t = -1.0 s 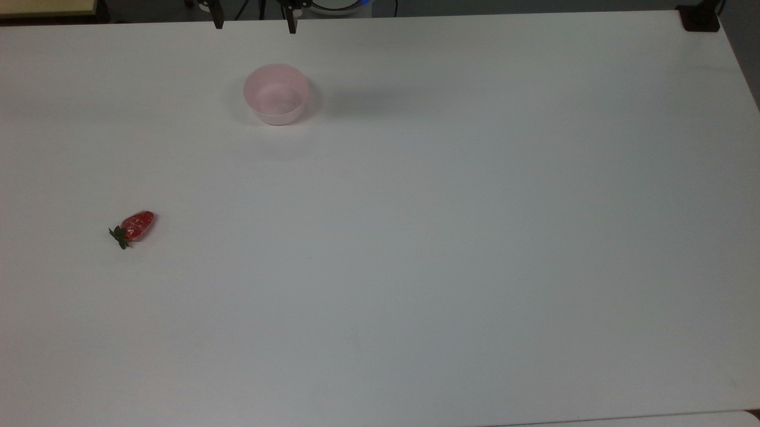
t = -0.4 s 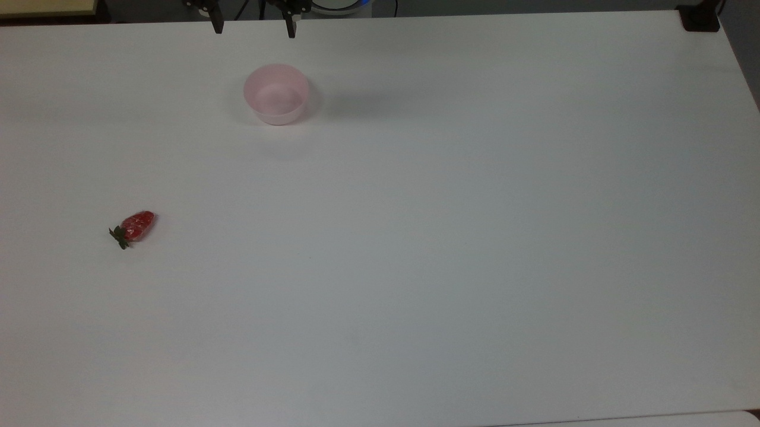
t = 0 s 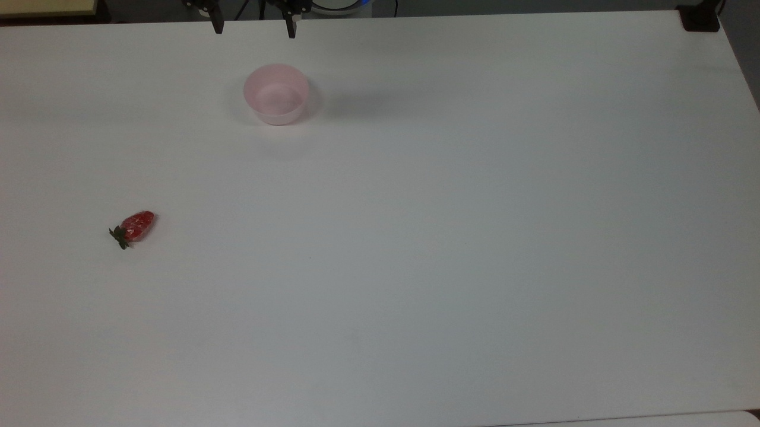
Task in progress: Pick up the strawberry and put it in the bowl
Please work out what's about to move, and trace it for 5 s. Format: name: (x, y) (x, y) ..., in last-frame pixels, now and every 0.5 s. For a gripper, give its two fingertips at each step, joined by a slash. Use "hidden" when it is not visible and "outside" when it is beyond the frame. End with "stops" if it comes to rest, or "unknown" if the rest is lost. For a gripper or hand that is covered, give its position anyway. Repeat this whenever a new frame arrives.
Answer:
red strawberry: (133, 228) (133, 228) (133, 228) (133, 228) (133, 228) (133, 228) (133, 228) (133, 228) (134, 233) (155, 164) (203, 97)
gripper: (223, 29)/(289, 34) (223, 29)/(290, 34) (223, 30)/(290, 34) (192, 24)/(258, 31) (108, 91)/(170, 104) (105, 177)/(155, 199) (98, 188)/(140, 215) (111, 211)/(148, 237) (130, 234)/(146, 245) (148, 175)/(167, 184) (194, 68)/(216, 70)

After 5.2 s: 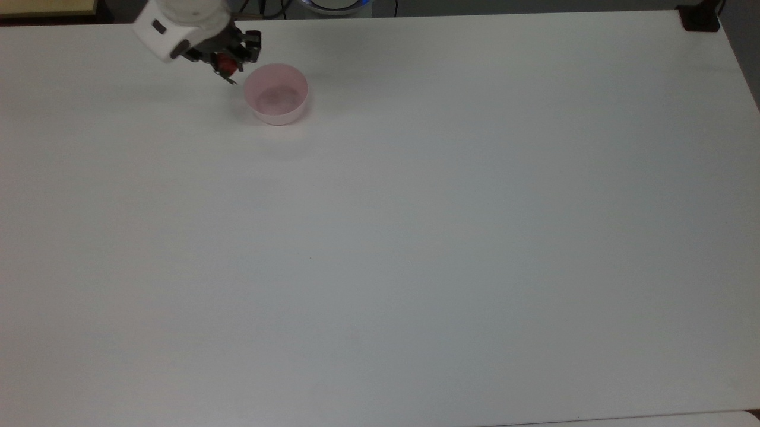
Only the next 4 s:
red strawberry: (227, 65) (267, 79) (276, 97) stops
gripper: (220, 68)/(241, 68) (259, 78)/(279, 77) (256, 84)/(299, 83) (230, 61)/(284, 63) (177, 41)/(240, 46) (161, 60)/(225, 69) (165, 61)/(230, 70) (194, 58)/(261, 64) (202, 30)/(270, 35)

